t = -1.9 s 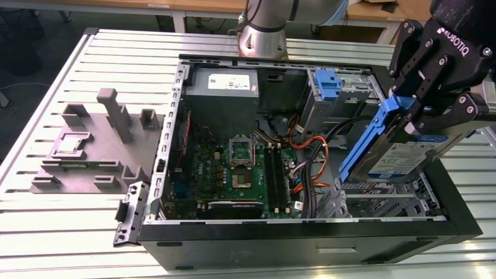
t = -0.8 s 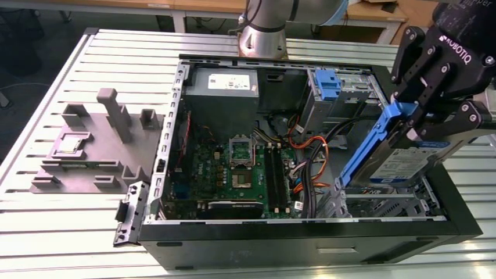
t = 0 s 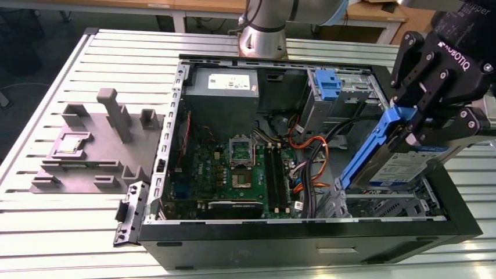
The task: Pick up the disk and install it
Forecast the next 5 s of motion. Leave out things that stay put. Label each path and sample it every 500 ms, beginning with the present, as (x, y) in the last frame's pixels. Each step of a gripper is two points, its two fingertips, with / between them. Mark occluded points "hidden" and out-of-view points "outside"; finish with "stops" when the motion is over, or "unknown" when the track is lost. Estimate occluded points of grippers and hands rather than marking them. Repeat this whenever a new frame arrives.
hard disk in blue caddy: (405, 153) (403, 155) (402, 157) (400, 159) (399, 162) (397, 164) (395, 167) (393, 169) (391, 172) (389, 175) (388, 176)
black Robotiq gripper: (384, 138)/(391, 148) (382, 140)/(389, 150) (381, 143)/(387, 153) (379, 145)/(386, 155) (378, 148)/(384, 158) (376, 151)/(382, 161) (374, 154)/(380, 164) (371, 158)/(378, 167) (369, 161)/(375, 170) (366, 164)/(373, 174) (366, 165)/(372, 174)

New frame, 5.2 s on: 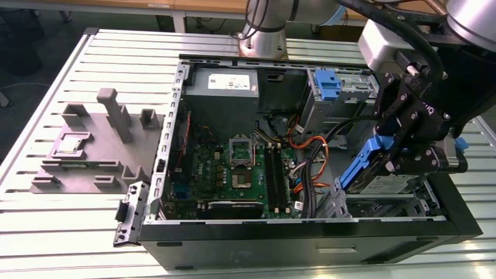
hard disk in blue caddy: (388, 176) (386, 178) (385, 180) (383, 183) (381, 186) (379, 188) (377, 190) (376, 191) (374, 194) (365, 203) (362, 206)
black Robotiq gripper: (366, 165)/(372, 174) (364, 168)/(370, 177) (362, 170)/(368, 180) (360, 174)/(366, 183) (357, 177)/(363, 186) (355, 179)/(362, 187) (353, 181)/(360, 189) (353, 182)/(359, 191) (352, 181)/(359, 191) (351, 174)/(359, 191) (353, 172)/(359, 187)

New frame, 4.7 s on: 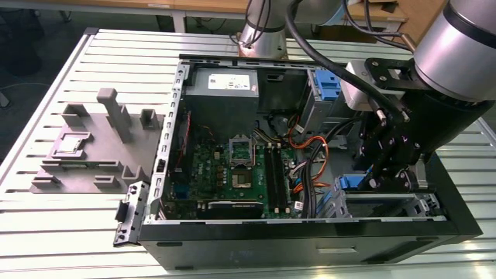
black Robotiq gripper: (351, 170)/(360, 191) (354, 173)/(359, 184) (356, 175)/(359, 179) (356, 175)/(359, 179) (356, 175)/(359, 179) (357, 175)/(361, 179) (360, 174)/(363, 178) (362, 173)/(365, 176) (364, 171)/(367, 175) (367, 168)/(370, 171) (367, 168)/(370, 172)

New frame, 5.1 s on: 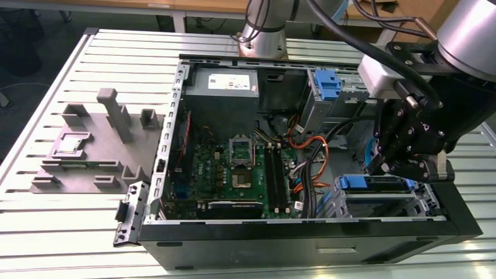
black Robotiq gripper: (367, 168)/(370, 172) (370, 169)/(373, 173) (375, 167)/(378, 171) (381, 165)/(384, 169) (385, 164)/(389, 168) (387, 164)/(390, 168) (388, 163)/(391, 167) stops

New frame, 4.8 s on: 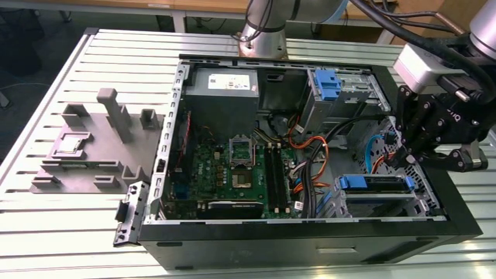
black Robotiq gripper: (390, 162)/(393, 166) (390, 159)/(393, 163) (391, 156)/(394, 160) (391, 155)/(394, 159) (391, 155)/(394, 159) (391, 155)/(394, 159) (391, 155)/(394, 159) (392, 155)/(396, 158) (394, 152)/(397, 156) (396, 151)/(399, 155) (399, 149)/(402, 153)

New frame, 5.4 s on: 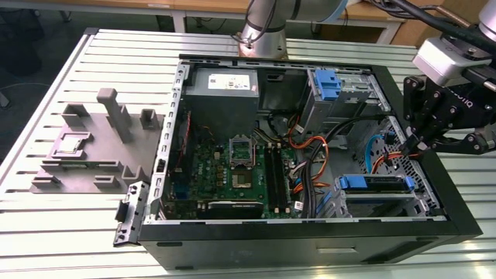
black Robotiq gripper: (400, 149)/(403, 153) (399, 147)/(407, 155) (400, 144)/(412, 157) (401, 143)/(415, 158) (403, 142)/(417, 158) (404, 141)/(419, 158) (404, 141)/(419, 158) (404, 141)/(419, 158) (404, 139)/(420, 156) stops

